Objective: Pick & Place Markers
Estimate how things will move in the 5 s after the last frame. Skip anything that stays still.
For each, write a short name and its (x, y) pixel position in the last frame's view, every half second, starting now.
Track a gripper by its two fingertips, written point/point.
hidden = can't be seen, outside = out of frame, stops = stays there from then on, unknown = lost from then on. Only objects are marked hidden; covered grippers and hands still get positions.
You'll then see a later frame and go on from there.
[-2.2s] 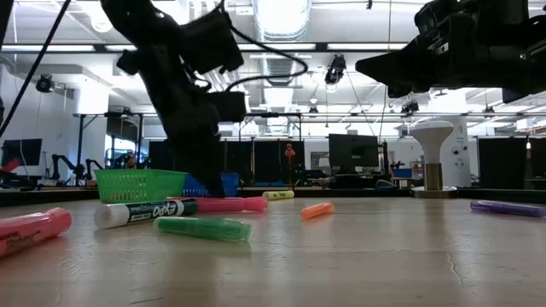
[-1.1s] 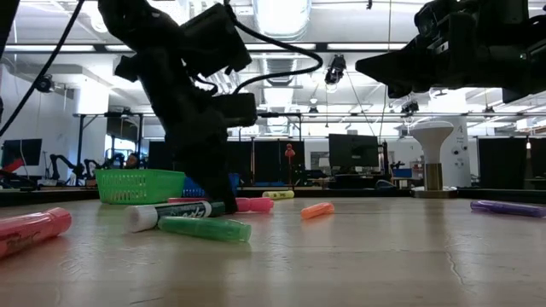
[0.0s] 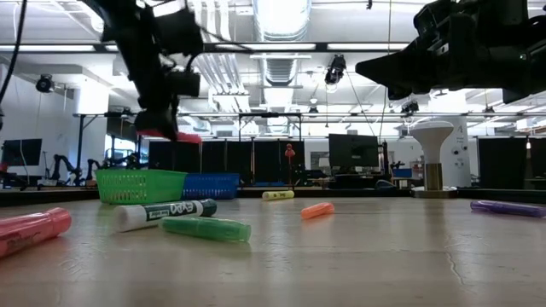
orange highlighter: (317, 210) (317, 210) (317, 210) (317, 210) (317, 210) (317, 210) (316, 210) (300, 199) (256, 157) (242, 146) (212, 148)
robot's left gripper: (175, 137)/(175, 140) (143, 164)/(143, 167) (141, 165)/(141, 172) (175, 136)/(176, 137) (194, 113)/(194, 112) (190, 117)/(191, 117) (190, 126)/(190, 126) (192, 140)/(192, 139) (211, 152)/(213, 142) (227, 157)/(228, 147) (199, 151)/(200, 150)
robot's right gripper: (354, 69)/(354, 69) (354, 69)/(354, 69) (354, 69)/(354, 69) (352, 73)/(352, 74) (343, 108)/(343, 109) (360, 140)/(353, 142) (330, 213)/(320, 207) (322, 211)/(319, 210) (263, 153)/(262, 152) (253, 141)/(253, 140) (253, 135)/(251, 133)

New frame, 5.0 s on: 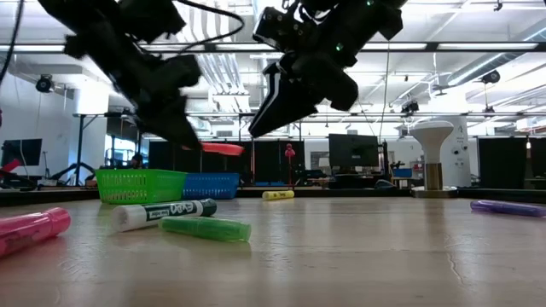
orange highlighter: (212, 148) (164, 153) hidden hidden hidden hidden hidden hidden hidden hidden hidden
pink highlighter: (26, 231) (26, 231) (26, 231) (26, 231) (26, 231) (26, 231) (24, 231) (20, 231) hidden (85, 130) (121, 147)
robot's left gripper: (199, 151)/(200, 150) (143, 149)/(145, 150) (130, 170)/(133, 171) (147, 150)/(148, 149) (85, 88)/(85, 88) outside outside outside outside (123, 130)/(116, 134) (153, 140)/(154, 143)
robot's right gripper: (253, 135)/(251, 133) (254, 128)/(253, 126) (260, 134)/(258, 132) (271, 143)/(268, 141) (310, 179)/(309, 178) (321, 183)/(320, 182) (323, 183)/(322, 183) (323, 184)/(322, 183) (323, 184)/(322, 183) (325, 184)/(323, 183) (318, 177)/(317, 176)

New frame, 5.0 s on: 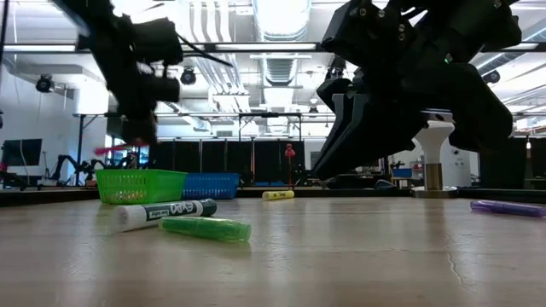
pink highlighter: (121, 147) (142, 164) hidden hidden hidden hidden hidden hidden hidden hidden hidden
green highlighter: (205, 228) (205, 228) (205, 228) (205, 228) (205, 228) (156, 236) (155, 244) (171, 242) (171, 242) (175, 242) (211, 230)
robot's left gripper: (153, 140)/(154, 143) (168, 156)/(168, 159) (160, 158)/(160, 166) (200, 119)/(202, 118) (183, 108)/(184, 107) (183, 111)/(183, 111) (183, 112)/(183, 112) (182, 116)/(183, 115) (182, 118)/(182, 117) (182, 120)/(182, 119) (181, 125)/(181, 124)
robot's right gripper: (318, 177)/(317, 176) (319, 178)/(317, 177) (319, 178)/(318, 177) (301, 129)/(300, 129) (253, 180)/(258, 185) (225, 235)/(231, 235) (199, 212)/(205, 209) (169, 191)/(183, 198) (160, 168)/(193, 189) (146, 247)/(186, 244) (232, 247)/(238, 242)

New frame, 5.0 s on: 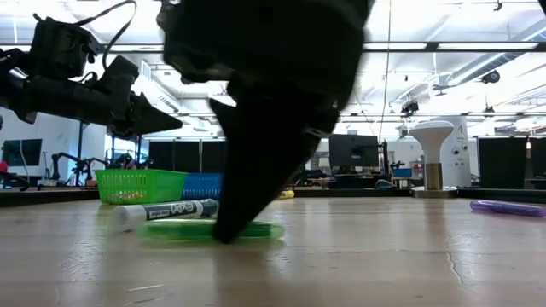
green highlighter: (211, 230) (232, 131) (253, 33) (258, 13) (257, 11) (195, 80) (159, 140) hidden hidden hidden hidden
robot's left gripper: (181, 125)/(181, 124) (190, 112)/(190, 111) (222, 30)/(216, 18) (261, 9)/outside outside (212, 65)/(214, 63) (162, 148)/(165, 148) (154, 163)/(159, 164) (184, 140)/(188, 138) (197, 99)/(197, 98) (204, 110)/(204, 108)
robot's right gripper: (232, 247)/(238, 242) (255, 172)/(256, 172) (259, 26)/(260, 31) (253, 16)/(254, 20) (253, 17)/(253, 22) (253, 32)/(256, 46) (254, 38)/(256, 49) (254, 38)/(256, 49) (274, 77)/(275, 83) (415, 114)/(416, 115) (502, 197)/(514, 197)

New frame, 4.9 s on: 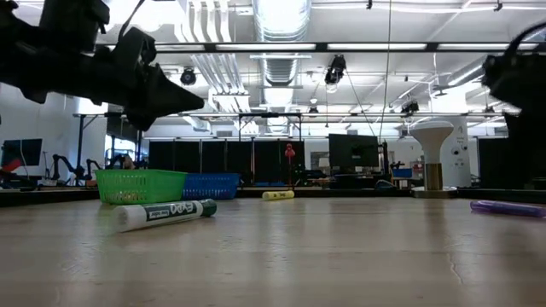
purple highlighter: (509, 208) (509, 208) (433, 148) (328, 57) (304, 38) (304, 37) (240, 81) (160, 136) (145, 165) hidden hidden
robot's left gripper: (202, 104)/(202, 103) (221, 125)/(222, 122) (225, 70)/(225, 68) (261, 38)/(257, 26) (284, 29)/(280, 16) (283, 15)/(281, 9) (240, 26)/(240, 23) (160, 121)/(162, 121) (144, 149)/(148, 149) (156, 138)/(161, 139) (170, 116)/(173, 112)
robot's right gripper: (495, 185)/(505, 185) (508, 215)/(518, 215) (435, 156)/(435, 156) (315, 47)/(316, 50) (297, 38)/(298, 41) (297, 39)/(299, 42) (303, 50)/(306, 60) (309, 70)/(311, 79) (309, 71)/(312, 79) (309, 71)/(312, 79) (313, 84)/(316, 91)

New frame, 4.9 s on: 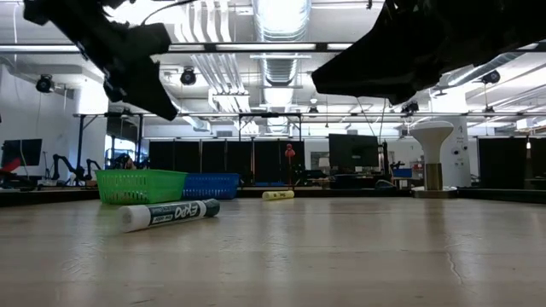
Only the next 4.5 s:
green and white Expo marker: (169, 214) (169, 214) (169, 214) (169, 214) (166, 208) (160, 183) (170, 154) (194, 146) hidden hidden
robot's left gripper: (172, 118)/(174, 115) (172, 133)/(175, 129) (187, 157)/(194, 153) (173, 199)/(181, 198) (171, 208)/(175, 209) (160, 216)/(161, 219) (190, 134)/(188, 137) (210, 147)/(209, 150) (205, 163)/(205, 167) (210, 160)/(211, 165)

